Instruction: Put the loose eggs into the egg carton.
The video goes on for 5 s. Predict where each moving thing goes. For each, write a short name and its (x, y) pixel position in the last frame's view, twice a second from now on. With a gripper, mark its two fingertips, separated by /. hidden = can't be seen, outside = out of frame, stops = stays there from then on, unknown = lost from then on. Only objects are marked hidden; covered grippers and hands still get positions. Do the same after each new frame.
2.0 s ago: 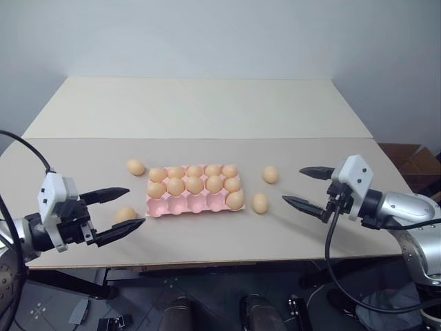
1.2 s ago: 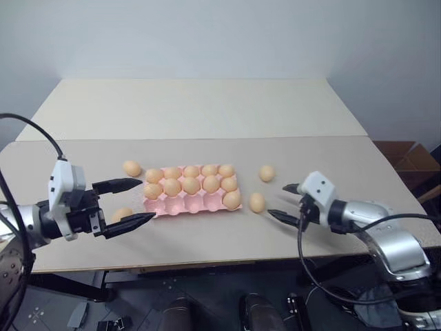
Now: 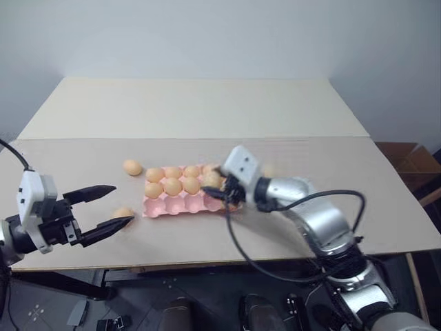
light brown egg: (212, 181) (212, 200) stops
light brown egg: (267, 174) (267, 174) (267, 174) (267, 174) (269, 173) (248, 158) (221, 179) (194, 201) stops
left gripper: (116, 188)/(134, 217) (122, 183)/(139, 213) (110, 191)/(125, 221) (105, 186)/(122, 216) (114, 182)/(130, 212) (110, 183)/(127, 213) (106, 185)/(123, 214) (101, 187)/(119, 214) (93, 208)/(117, 230) (104, 217)/(134, 225) (117, 212)/(137, 217)
right gripper: (213, 170)/(201, 188) (218, 189)/(204, 204) (285, 177)/(270, 203) (289, 165)/(270, 187) (269, 164)/(259, 177) (254, 148)/(241, 161) (245, 153)/(231, 174) (236, 159)/(220, 188) (274, 181)/(264, 213) (278, 183)/(267, 214) (279, 179)/(265, 209)

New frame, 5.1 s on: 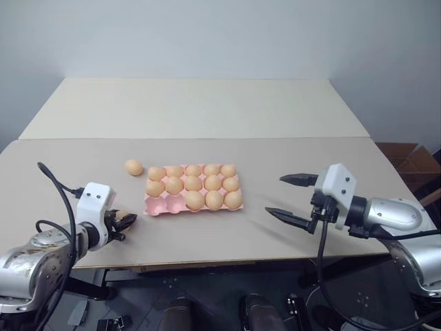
light brown egg: (123, 219) (137, 194) (173, 192) (174, 202) (176, 201) (176, 201) (176, 201) (176, 201) (176, 201) (179, 202) (183, 203)
light brown egg: (133, 168) (133, 168) (133, 168) (133, 168) (133, 168) (135, 168) (138, 166) (142, 164) (145, 162) (150, 161) (148, 156)
left gripper: (119, 211)/(137, 216) (141, 185)/(155, 194) (163, 177)/(180, 193) (110, 176)/(135, 196) (86, 195)/(111, 211) (106, 169)/(130, 175) (120, 160)/(142, 162) (123, 157)/(145, 160) (126, 155)/(149, 158) (141, 152)/(161, 155) (143, 149)/(161, 152)
right gripper: (279, 179)/(265, 208) (284, 175)/(267, 203) (285, 173)/(267, 201) (287, 173)/(270, 202) (292, 174)/(278, 203) (292, 169)/(277, 198) (290, 166)/(274, 196) (287, 164)/(270, 194) (284, 162)/(267, 193) (284, 162)/(266, 192) (282, 159)/(264, 189)

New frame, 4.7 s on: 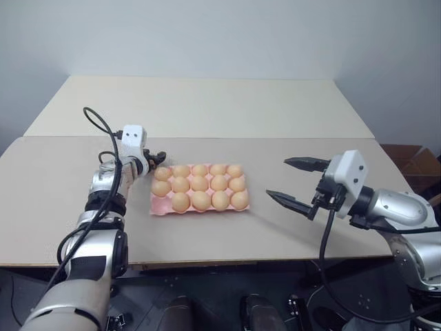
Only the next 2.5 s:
light brown egg: (152, 160) (146, 154) (157, 176) (165, 199) (160, 207) (164, 205)
left gripper: (147, 152)/(165, 154) (141, 148)/(158, 150) (162, 167)/(173, 175) (174, 181)/(185, 197) (131, 161)/(149, 184) (83, 200)/(105, 226)
right gripper: (284, 161)/(266, 191) (281, 158)/(263, 187) (279, 162)/(260, 191) (279, 166)/(258, 194) (278, 162)/(258, 191) (287, 175)/(273, 205)

